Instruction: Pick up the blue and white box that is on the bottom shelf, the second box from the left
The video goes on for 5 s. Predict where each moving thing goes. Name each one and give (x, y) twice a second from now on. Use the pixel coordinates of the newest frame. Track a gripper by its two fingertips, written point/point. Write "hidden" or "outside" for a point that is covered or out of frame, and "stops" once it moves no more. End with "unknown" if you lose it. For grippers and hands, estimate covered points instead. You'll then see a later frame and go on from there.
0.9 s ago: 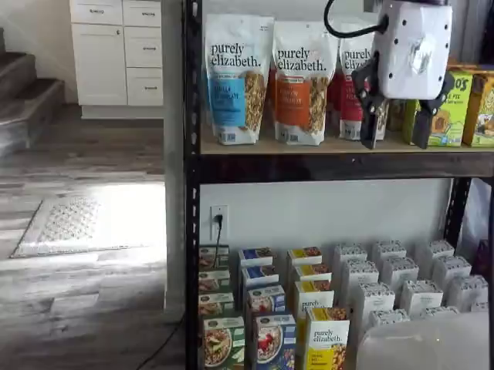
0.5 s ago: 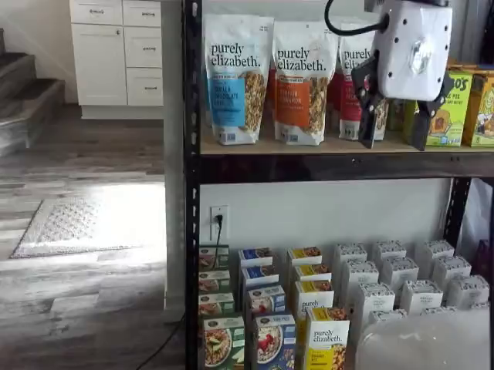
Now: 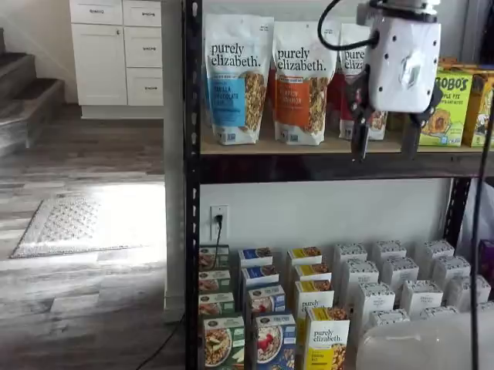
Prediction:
white gripper with black fingers: (358, 161)/(409, 159) (341, 191)/(390, 190) (326, 231)/(372, 229) (311, 268)/(354, 265) (297, 297)/(338, 294) (285, 317)/(325, 314) (278, 330)/(317, 326) (275, 335)/(312, 331) (272, 336)/(308, 331) (271, 333)/(305, 329) (266, 329)/(300, 325)

